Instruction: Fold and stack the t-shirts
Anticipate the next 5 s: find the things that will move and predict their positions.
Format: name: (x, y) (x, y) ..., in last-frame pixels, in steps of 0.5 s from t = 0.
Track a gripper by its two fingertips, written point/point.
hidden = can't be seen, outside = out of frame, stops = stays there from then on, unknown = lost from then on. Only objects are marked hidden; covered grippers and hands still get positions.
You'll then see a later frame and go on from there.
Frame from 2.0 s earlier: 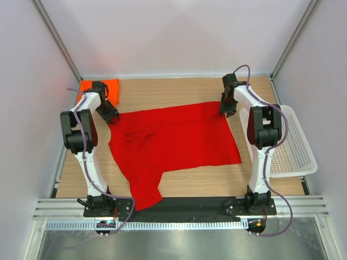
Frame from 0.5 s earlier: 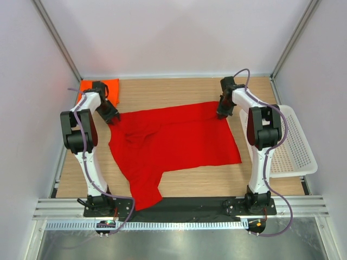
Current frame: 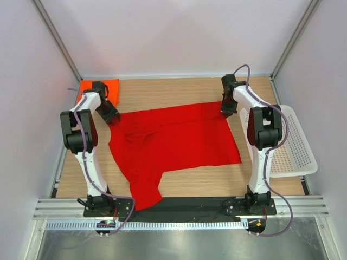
robot's left gripper: (115, 124)/(119, 120) (114, 125)/(120, 120) (114, 120)/(122, 113) (128, 146)/(136, 140) (127, 143)/(135, 138) (124, 135)/(130, 130) (123, 135)/(129, 130) (121, 136)/(128, 130) (125, 131)/(131, 127) stops
robot's right gripper: (226, 117)/(226, 117) (226, 117)/(230, 118) (205, 118)/(213, 118) (175, 125)/(183, 127) (150, 132)/(158, 135) (142, 141)/(149, 142) (142, 137)/(142, 137) (133, 118)/(139, 118) (148, 123)/(151, 123) (145, 135)/(145, 135) (140, 131)/(142, 131)

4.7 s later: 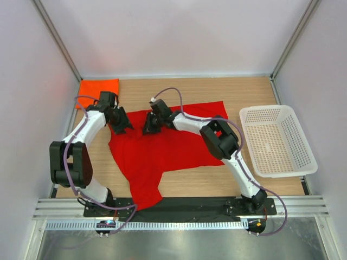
robot's left gripper: (127, 132)/(133, 128) (126, 135)/(133, 130) (130, 130)/(135, 127) (133, 126)/(139, 125) (133, 129)/(138, 128) (135, 129)/(138, 128) (137, 126)/(141, 125) (136, 128)/(140, 127) (136, 129)/(139, 129) (138, 129)/(138, 129) (147, 133)/(147, 133)
robot's right gripper: (142, 134)/(143, 134) (132, 120)/(136, 121) (147, 117)/(154, 118) (187, 110)/(194, 111) (190, 118)/(196, 120) (190, 117)/(196, 119) (189, 118)/(195, 120) (190, 117)/(196, 120) (190, 117)/(196, 119) (191, 119)/(197, 122) (189, 120)/(195, 122)

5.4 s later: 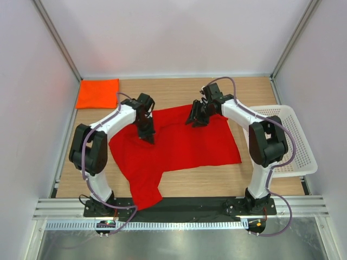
robot's left gripper: (153, 143)/(153, 143) (141, 136)/(146, 134) (132, 143)/(134, 141) (127, 142)/(130, 141) (127, 144)/(131, 142) (128, 144)/(131, 142) (136, 144)/(139, 141) (136, 136)/(139, 134) (133, 127)/(137, 125) (134, 134)/(137, 131) (137, 136)/(139, 135)
robot's right gripper: (186, 124)/(192, 126) (165, 135)/(171, 137) (159, 143)/(163, 144) (156, 147)/(159, 148) (157, 142)/(157, 142) (153, 118)/(153, 118) (154, 117)/(154, 117) stops

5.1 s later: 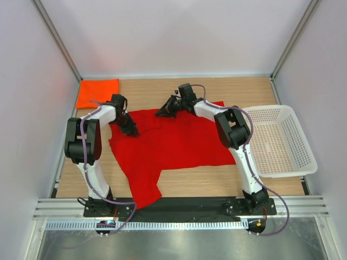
robot's left gripper: (137, 136)/(139, 134) (137, 135)/(138, 134) (135, 133)/(135, 133) (133, 136)/(133, 136) (124, 137)/(131, 133) (123, 124)/(126, 123) (133, 122)/(137, 120) (144, 106)/(149, 104) (133, 100)/(138, 98) (138, 121)/(144, 119) (141, 119)/(146, 117)
robot's right gripper: (155, 115)/(155, 115) (155, 115)/(155, 115) (159, 123)/(159, 123) (159, 138)/(159, 138) (162, 138)/(162, 138) (159, 134)/(159, 134) (161, 136)/(162, 136) (163, 125)/(165, 126) (167, 124)/(171, 125) (167, 127)/(171, 129) (167, 129)/(171, 131)

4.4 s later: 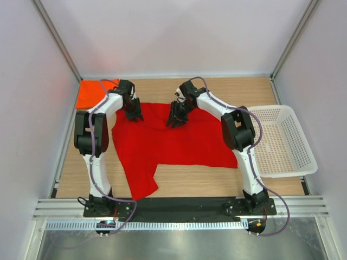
robot's left gripper: (138, 121)/(143, 119) (141, 119)/(146, 117) (143, 120)/(145, 119) (143, 120)/(144, 120) (143, 120)/(143, 120) (138, 129)/(138, 129) (135, 141)/(135, 141) (131, 132)/(137, 130) (135, 123)/(139, 121) (131, 124)/(135, 121) (128, 125)/(135, 121)
robot's right gripper: (167, 126)/(171, 128) (167, 129)/(172, 131) (163, 125)/(168, 128) (165, 127)/(170, 129) (166, 129)/(166, 129) (166, 135)/(166, 135) (163, 137)/(163, 137) (167, 136)/(174, 137) (206, 103)/(216, 107) (208, 105)/(218, 108) (207, 102)/(219, 105)

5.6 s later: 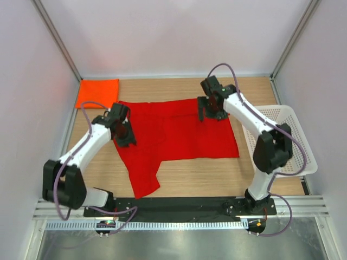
robot's left gripper: (130, 146)/(135, 144) (129, 184)/(135, 182) (132, 190)/(137, 187) (138, 190)/(138, 190) (126, 181)/(127, 181) (120, 176)/(120, 176) (118, 169)/(118, 169) (116, 163)/(116, 162) stops
robot's right gripper: (202, 121)/(217, 120) (204, 146)/(220, 144) (204, 157)/(218, 156) (205, 158)/(218, 158) (218, 154)/(230, 156) (223, 157)/(234, 157) (225, 158)/(235, 160) (226, 157)/(235, 160) (227, 160)/(236, 163) (229, 157)/(230, 158) (232, 161)/(233, 161)

